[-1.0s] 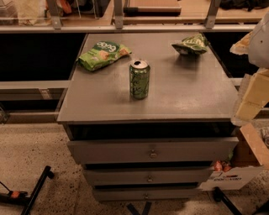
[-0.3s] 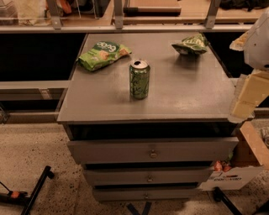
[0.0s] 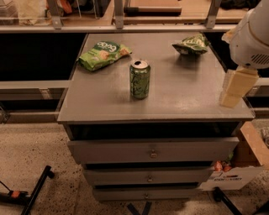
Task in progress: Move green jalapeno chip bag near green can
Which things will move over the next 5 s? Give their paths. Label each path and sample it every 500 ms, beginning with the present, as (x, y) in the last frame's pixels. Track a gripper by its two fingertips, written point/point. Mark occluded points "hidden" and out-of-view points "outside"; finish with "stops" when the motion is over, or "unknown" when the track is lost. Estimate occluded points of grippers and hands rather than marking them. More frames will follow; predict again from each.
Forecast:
robot gripper: (222, 38)/(226, 105) (217, 29)/(218, 95) (215, 26)/(214, 92) (220, 24)/(215, 86) (225, 20)/(216, 78) (223, 13)/(211, 69) (217, 12)/(202, 66) (209, 15)/(194, 65) (200, 22)/(188, 63) (196, 31)/(188, 56) (190, 42)/(189, 51)

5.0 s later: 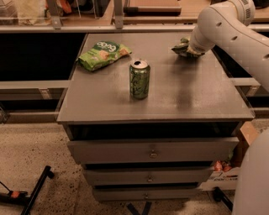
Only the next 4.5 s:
green jalapeno chip bag: (190, 47) (196, 47) (204, 45) (207, 45) (200, 50) (193, 55) (187, 59) (181, 63) (175, 66) (171, 71)
robot gripper: (190, 42)/(189, 51) (196, 42)/(195, 48) (205, 39)/(204, 45) (210, 38)/(210, 46) (206, 45)/(206, 54) (202, 51)/(201, 62) (197, 56)/(196, 67) (190, 60)/(190, 70) (184, 63)/(184, 74) (179, 67)/(179, 77)

